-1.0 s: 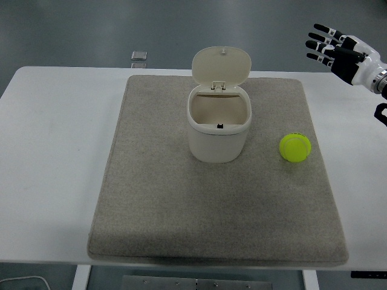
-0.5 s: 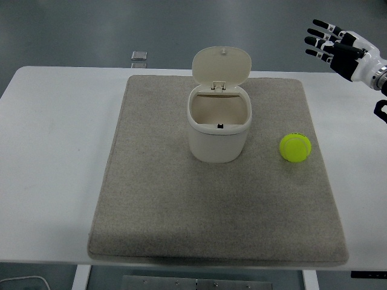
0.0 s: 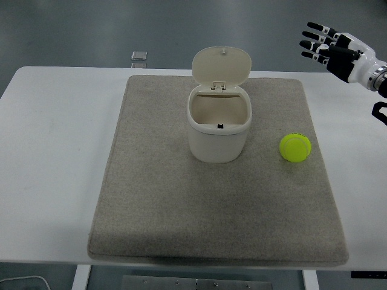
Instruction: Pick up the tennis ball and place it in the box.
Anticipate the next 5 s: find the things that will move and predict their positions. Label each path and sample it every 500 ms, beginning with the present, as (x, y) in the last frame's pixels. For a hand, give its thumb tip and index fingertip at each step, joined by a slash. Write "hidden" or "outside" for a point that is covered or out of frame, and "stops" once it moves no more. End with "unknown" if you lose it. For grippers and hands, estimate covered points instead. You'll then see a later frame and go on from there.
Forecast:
black and white robot hand: (300, 43)/(308, 24) (297, 43)/(305, 21) (292, 57)/(295, 28) (293, 89)/(289, 51) (301, 128)/(286, 86) (300, 156)/(281, 116) (296, 167)/(276, 128) (296, 167)/(276, 134) (298, 169)/(279, 138) (298, 164)/(281, 138) (294, 158)/(278, 130)

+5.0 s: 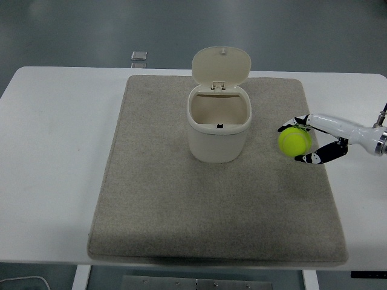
yellow-green tennis ball: (294, 141) (292, 128) (259, 107) (232, 101) (235, 99) (223, 117) (215, 124) stops
black and white robot hand: (294, 158)/(278, 130) (293, 147)/(273, 117) (260, 128)/(237, 95) (233, 121)/(211, 89) (238, 119)/(216, 87) (241, 120)/(217, 82) (264, 114)/(242, 67) (290, 81)/(282, 33) (302, 61)/(303, 22) (296, 53)/(301, 25) (298, 53)/(305, 36)

